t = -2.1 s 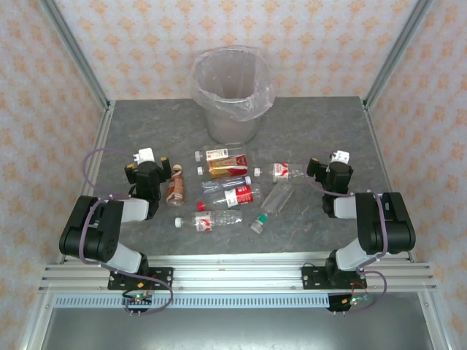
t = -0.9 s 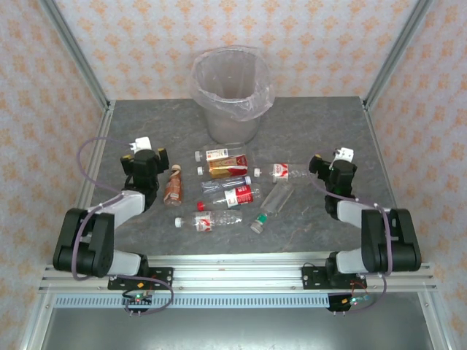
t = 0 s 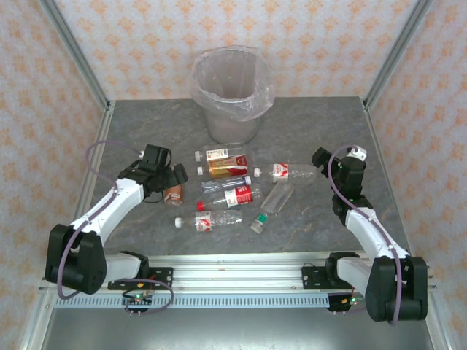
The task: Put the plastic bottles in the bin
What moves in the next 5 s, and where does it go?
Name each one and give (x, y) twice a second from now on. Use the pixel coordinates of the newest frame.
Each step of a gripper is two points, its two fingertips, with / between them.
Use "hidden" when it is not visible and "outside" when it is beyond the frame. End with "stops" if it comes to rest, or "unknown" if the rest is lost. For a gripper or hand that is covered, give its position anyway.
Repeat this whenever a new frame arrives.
brown drink bottle: (174, 187) (174, 187) hidden hidden (188, 76) (217, 57) hidden hidden hidden hidden hidden
robot's left gripper: (155, 184)/(179, 175) (165, 200)/(188, 195) (171, 196)/(186, 193) (172, 167)/(187, 164) (187, 89)/(201, 85) (216, 76)/(235, 75) (212, 83)/(237, 81) (185, 96)/(212, 92) (153, 126)/(180, 116) (140, 140)/(166, 126) (138, 144)/(163, 129)
robot's right gripper: (323, 150)/(344, 163) (317, 153)/(337, 164) (303, 151)/(323, 160) (301, 145)/(321, 154) (303, 143)/(322, 153) (305, 149)/(325, 160) (299, 155)/(323, 158) (295, 170)/(315, 156) (300, 179)/(311, 160) (297, 185)/(305, 168) (299, 182)/(304, 171)

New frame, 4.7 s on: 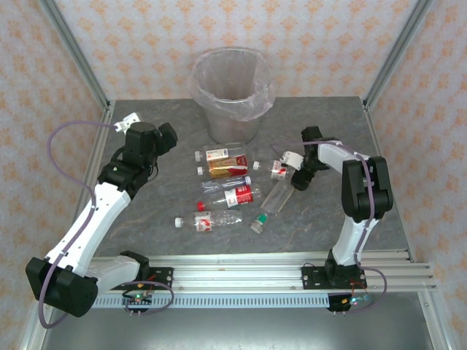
white-capped bottle with red and white label: (285, 171) (287, 166) (287, 143) (281, 97) (265, 59) (247, 31) (238, 72) (231, 109) stops
robot's left gripper: (140, 143)/(165, 129) (136, 144)/(161, 129) (135, 146)/(160, 130) (136, 154)/(159, 138) (135, 168)/(159, 152) (135, 178)/(158, 161) (142, 196)/(163, 178) (149, 197)/(170, 181) (155, 193)/(176, 178) stops
robot's right gripper: (297, 185)/(304, 171) (300, 182)/(305, 171) (299, 164)/(308, 154) (286, 129)/(297, 121) (261, 79)/(274, 72) (236, 60)/(252, 55) (229, 78)/(250, 69) (260, 94)/(286, 91) (280, 139)/(305, 145) (283, 164)/(305, 178) (273, 186)/(293, 201)

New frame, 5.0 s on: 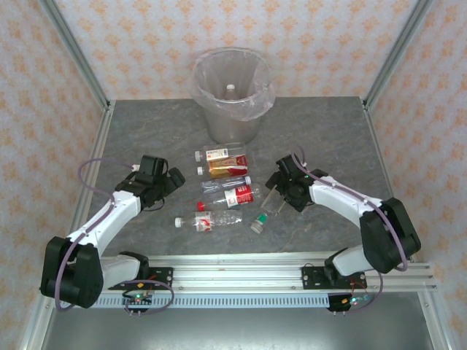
clear bottle with green band: (273, 206) (275, 202) (278, 198) (279, 189) (268, 144) (256, 95) (247, 60) (244, 65) hidden hidden hidden
robot's left gripper: (156, 194)/(177, 179) (157, 194)/(178, 179) (156, 194)/(177, 179) (157, 194)/(178, 180) (157, 194)/(177, 179) (154, 199)/(174, 182) (152, 203)/(172, 186) (151, 204)/(171, 186) (151, 204)/(170, 186) (150, 203)/(170, 185) (155, 209)/(172, 189)
robot's right gripper: (273, 186)/(293, 201) (276, 193)/(292, 203) (279, 192)/(291, 198) (280, 177)/(292, 183) (275, 140)/(287, 145) (258, 76)/(270, 80) (248, 33)/(261, 35) (238, 49)/(254, 50) (236, 58)/(259, 57) (238, 65)/(264, 62) (257, 95)/(286, 93)

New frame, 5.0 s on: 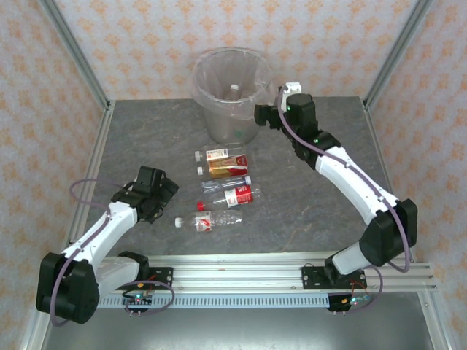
white-capped bottle with red and white label: (210, 220) (210, 220) (210, 220) (210, 220) (210, 222) (208, 201) (212, 181) (205, 150) (200, 128) (201, 115) (203, 102)
robot's left gripper: (155, 210)/(171, 189) (161, 222)/(174, 198) (174, 235)/(184, 210) (180, 233)/(182, 220) (180, 232)/(181, 224) (178, 210)/(177, 202) (184, 191)/(184, 182) (166, 140)/(168, 131) (160, 102)/(164, 94) (163, 66)/(169, 59) (166, 68)/(173, 61)
robot's right gripper: (261, 105)/(289, 103) (268, 132)/(295, 131) (273, 139)/(300, 138) (276, 138)/(303, 138) (276, 138)/(303, 138) (277, 136)/(304, 138) (277, 144)/(303, 146) (270, 152)/(294, 152) (272, 149)/(296, 150) (275, 150)/(299, 151) (278, 153)/(303, 155)

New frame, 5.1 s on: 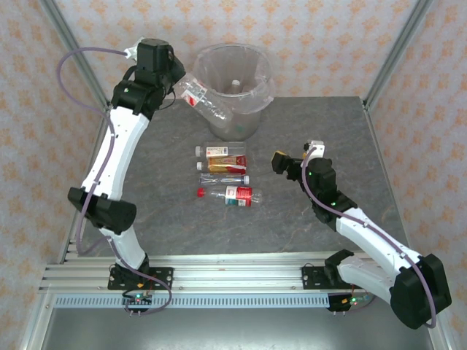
white-capped bottle with red and white label: (203, 99) (211, 85) (213, 73) (211, 68) (221, 83) (227, 93) stops
red-capped water bottle: (231, 195) (231, 195) (231, 195) (231, 195) (231, 195) (231, 195) (231, 196) (229, 196) (225, 198) (216, 200) (209, 198)
robot's left gripper: (165, 70)/(172, 64) (169, 52)/(176, 44) (175, 45)/(181, 38) (169, 36)/(175, 28) (168, 50)/(189, 33) (155, 54)/(181, 37) (158, 109)/(182, 95) (162, 145)/(183, 131) (158, 187)/(177, 169) (155, 212)/(173, 194) (158, 215)/(177, 197)
robot's right gripper: (279, 153)/(303, 155) (279, 153)/(303, 155) (280, 155)/(305, 158) (281, 155)/(305, 159) (281, 156)/(305, 159) (253, 189)/(272, 177) (248, 201)/(264, 184) (244, 208)/(261, 193) (239, 210)/(255, 194) (224, 219)/(236, 201) (214, 215)/(224, 196)

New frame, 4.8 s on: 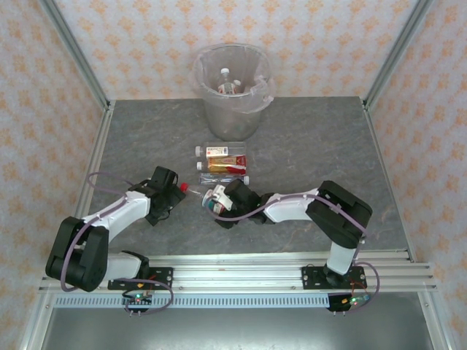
red-capped water bottle: (212, 201) (204, 195) (207, 191) (215, 150) (223, 108) (230, 79) (234, 82) (237, 85) stops
robot's left gripper: (157, 215)/(176, 197) (158, 215)/(178, 197) (149, 206)/(167, 187) (135, 205)/(152, 183) (137, 208)/(155, 188) (143, 207)/(161, 187) (148, 207)/(166, 188) (151, 204)/(171, 187) (162, 188)/(183, 173) (172, 177)/(194, 165) (187, 170)/(209, 161)
robot's right gripper: (219, 216)/(229, 199) (212, 209)/(219, 196) (216, 208)/(223, 197) (218, 195)/(226, 184) (222, 163)/(233, 153) (231, 101)/(244, 93) (233, 75)/(247, 70) (232, 78)/(254, 71) (240, 91)/(265, 83) (253, 114)/(281, 106) (268, 141)/(294, 141)

